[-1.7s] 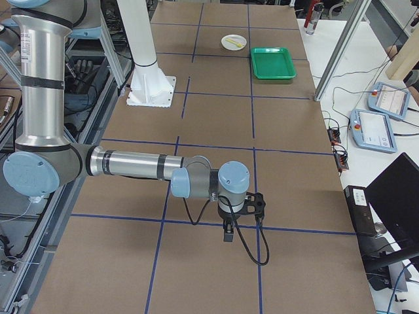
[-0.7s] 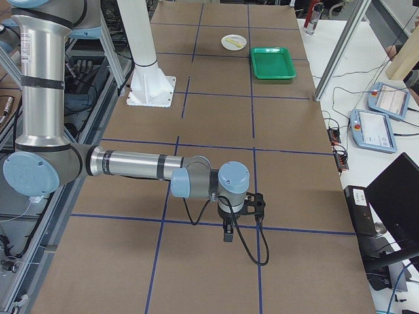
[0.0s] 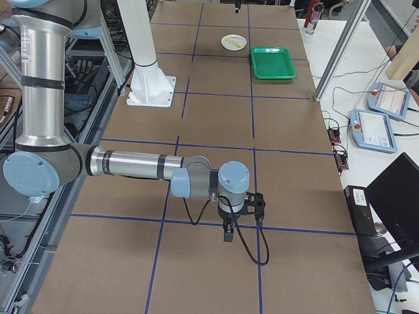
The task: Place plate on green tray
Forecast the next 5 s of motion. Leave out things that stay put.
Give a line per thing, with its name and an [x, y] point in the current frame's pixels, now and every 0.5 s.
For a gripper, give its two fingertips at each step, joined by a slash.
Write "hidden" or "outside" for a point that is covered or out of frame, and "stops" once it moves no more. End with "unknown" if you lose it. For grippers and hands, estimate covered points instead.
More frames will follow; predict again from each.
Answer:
white plate with yellow utensils: [234, 43] [234, 43] [234, 43] [234, 43] [234, 43] [234, 43] [235, 41] [236, 38] [239, 34] [242, 30] [252, 38]
right gripper: [237, 13]/[238, 9] [237, 22]/[238, 17] [238, 30]/[238, 26] [237, 36]/[238, 31] [237, 38]/[238, 34] [236, 39]/[237, 37] [237, 37]/[238, 34] [238, 32]/[239, 30] [240, 28]/[240, 27] [243, 25]/[242, 23] [249, 33]/[248, 32]

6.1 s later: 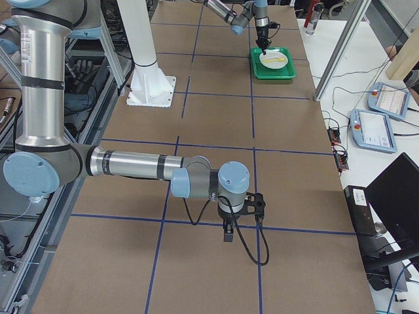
right gripper: [264, 54]/[264, 53] [264, 48]/[261, 46] [264, 42]/[259, 40] outside outside outside outside outside outside outside outside

